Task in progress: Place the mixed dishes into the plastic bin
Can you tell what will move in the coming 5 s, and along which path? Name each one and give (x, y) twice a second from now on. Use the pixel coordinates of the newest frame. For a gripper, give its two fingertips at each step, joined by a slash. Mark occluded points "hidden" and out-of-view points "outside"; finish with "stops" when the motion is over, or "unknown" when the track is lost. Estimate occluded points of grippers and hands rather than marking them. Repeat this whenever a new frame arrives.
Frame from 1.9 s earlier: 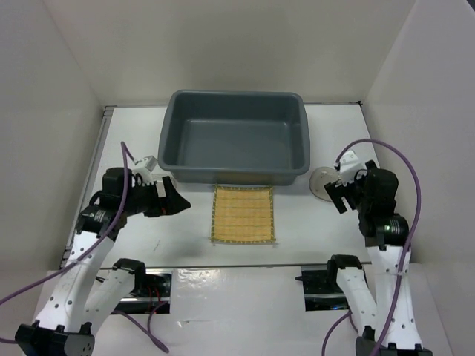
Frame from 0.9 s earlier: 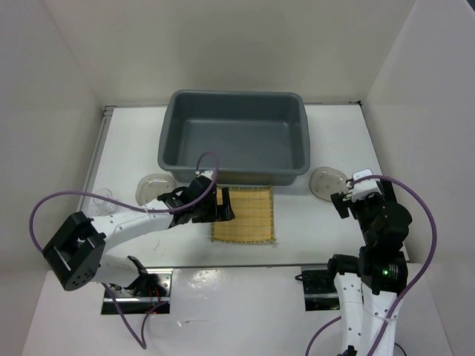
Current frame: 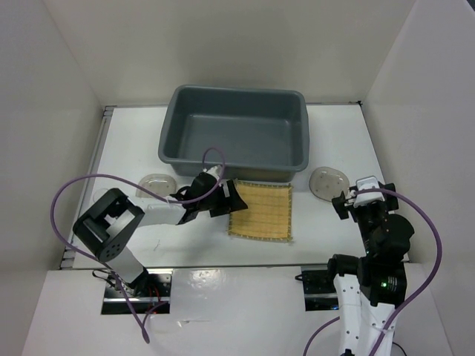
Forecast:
yellow bamboo mat: (260, 211) (264, 219) (253, 235) (249, 242) (248, 243) (248, 243) (248, 243) (248, 243) (248, 243) (250, 243) (258, 247)
robot's left gripper: (230, 212)/(246, 207) (233, 222)/(233, 222) (222, 222)/(222, 222) (211, 218)/(211, 218) (192, 247)/(205, 243) (197, 254)/(208, 246) (196, 255)/(213, 247) (202, 255)/(218, 247) (208, 251)/(222, 245) (213, 256)/(228, 251) (226, 247)/(227, 247)
robot's right gripper: (344, 190)/(377, 181) (345, 189)/(378, 181) (345, 189)/(378, 182) (346, 188)/(379, 181) (332, 197)/(358, 183) (323, 204)/(347, 185) (322, 204)/(346, 186) (322, 204)/(347, 185) (323, 204)/(349, 185) stops

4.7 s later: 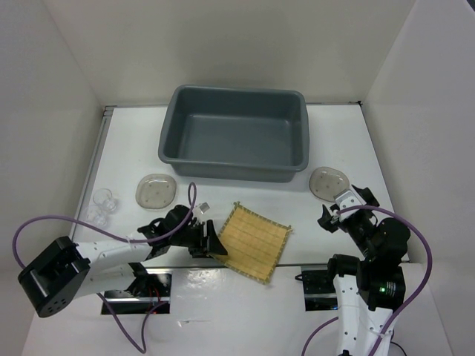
yellow bamboo mat: (251, 243) (262, 249) (281, 202) (274, 117) (268, 123) (258, 141) stops
smoky glass plate: (329, 184) (329, 184) (329, 184) (329, 184) (329, 184) (329, 184) (329, 184) (329, 184) (329, 184) (329, 184) (320, 191)
robot's left gripper: (217, 255)/(227, 252) (225, 246)/(225, 246) (241, 201)/(241, 200) (231, 114)/(231, 114) (235, 127)/(235, 126) (230, 147)/(231, 147) (229, 160)/(241, 147) (218, 136)/(239, 127) (209, 151)/(234, 149) (206, 163)/(231, 162) (194, 187)/(220, 187)
robot's right gripper: (324, 203)/(351, 185) (325, 202)/(352, 185) (332, 198)/(362, 184) (335, 196)/(367, 184) (335, 196)/(367, 184) (334, 196)/(366, 184) (335, 194)/(367, 183) (339, 177)/(366, 170) (358, 183)/(380, 186) (339, 191)/(357, 193) (336, 194)/(336, 194)

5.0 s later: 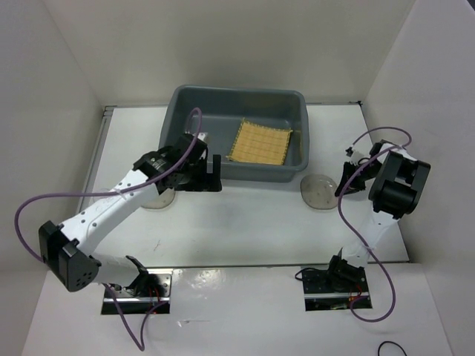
smoky glass plate: (320, 191) (349, 154) (314, 126) (260, 125) (263, 134) (265, 137) stops
smoky glass plate: (156, 191) (156, 191) (156, 191) (156, 191) (156, 191) (156, 191) (156, 191) (158, 191) (163, 188) (156, 162) (143, 116)
robot's left gripper: (194, 187)/(220, 187) (186, 183)/(212, 181) (183, 185)/(209, 182) (178, 189)/(205, 184) (170, 195)/(197, 185) (157, 198)/(179, 183) (136, 197)/(148, 175) (130, 198)/(147, 182) (147, 192)/(149, 190) (141, 170)/(141, 170) (130, 133)/(130, 133)
robot's right gripper: (336, 194)/(336, 194) (368, 157)/(368, 157) (331, 123)/(331, 123) (274, 116)/(274, 116) (275, 129)/(276, 129) (272, 131)/(284, 125) (276, 96)/(299, 81) (281, 105)/(304, 90) (284, 107)/(307, 92) (297, 130)/(321, 117) (325, 183)/(349, 175)

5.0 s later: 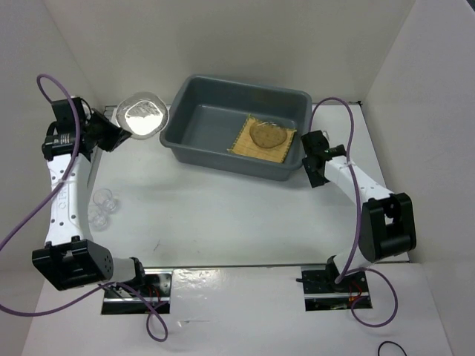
smoky glass plate: (142, 116) (199, 84) (253, 101) (270, 123) (269, 128) (267, 132) stops
clear glass cup: (105, 200) hidden (105, 200) (105, 200) (105, 200) (105, 200) (105, 200) (105, 200) (105, 200) (105, 184) (146, 123)
robot's left gripper: (130, 133)/(130, 133) (187, 97)/(187, 97) (247, 108)/(247, 108) (262, 135)/(262, 135) (258, 137)/(259, 135) (243, 147)/(255, 130) (147, 94)/(172, 77) (103, 191)/(121, 173) (107, 203)/(127, 187) (120, 194)/(120, 194) (138, 85)/(138, 85)
robot's right gripper: (325, 183)/(349, 175) (322, 191)/(346, 183) (333, 194)/(356, 187) (327, 189)/(349, 182) (328, 189)/(350, 182) (328, 189)/(350, 181) (327, 189)/(349, 182) (326, 192)/(348, 183) stops

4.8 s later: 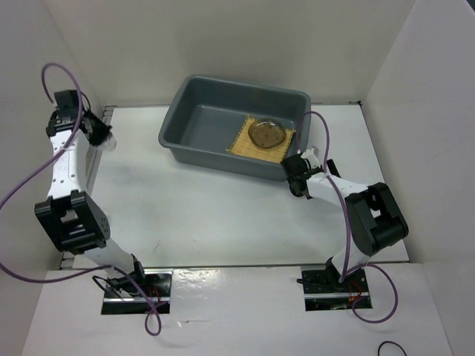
clear glass cup: (106, 141) (204, 98) (210, 126) (211, 140) stops
clear glass cup: hidden (96, 217) (96, 217) (96, 217) hidden hidden (96, 217) (96, 217) (96, 217) (97, 209) (84, 148)
robot's left gripper: (112, 135)/(112, 135) (212, 93)/(212, 93) (218, 138)/(218, 138) (211, 141)/(220, 142) (172, 99)/(198, 94) (113, 200)/(133, 183) (107, 214)/(125, 194) (95, 218)/(112, 198) (89, 220)/(107, 202) (96, 217)/(112, 202) (88, 141)/(88, 141)
robot's right gripper: (324, 191)/(345, 184) (324, 190)/(345, 183) (324, 191)/(345, 183) (313, 192)/(334, 183) stops

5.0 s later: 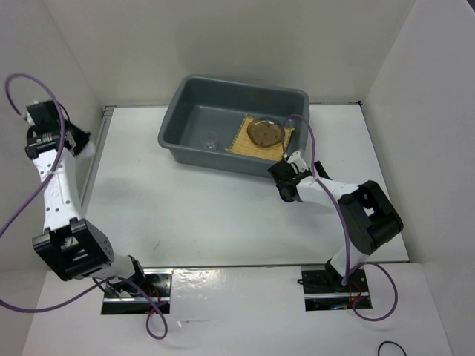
clear glass cup: (84, 148) (163, 128) (212, 116) (208, 120) (203, 127) (200, 127) (200, 126) hidden hidden (197, 126) (198, 126)
robot's left gripper: (88, 141)/(88, 141) (188, 60)/(188, 60) (219, 107)/(219, 107) (215, 119)/(215, 119) (205, 124)/(209, 123) (194, 104)/(214, 98) (154, 53)/(183, 38) (192, 97)/(220, 92) (199, 114)/(230, 114) (165, 158)/(196, 152) (156, 174)/(185, 163)
robot's right gripper: (314, 192)/(334, 183) (314, 191)/(334, 183) (314, 191)/(334, 183) (314, 191)/(334, 183) (314, 191)/(334, 183) (314, 191)/(334, 183) (314, 191)/(334, 183) (305, 193)/(324, 183) (311, 194)/(331, 180) (292, 181)/(312, 164) (308, 160)/(331, 149)

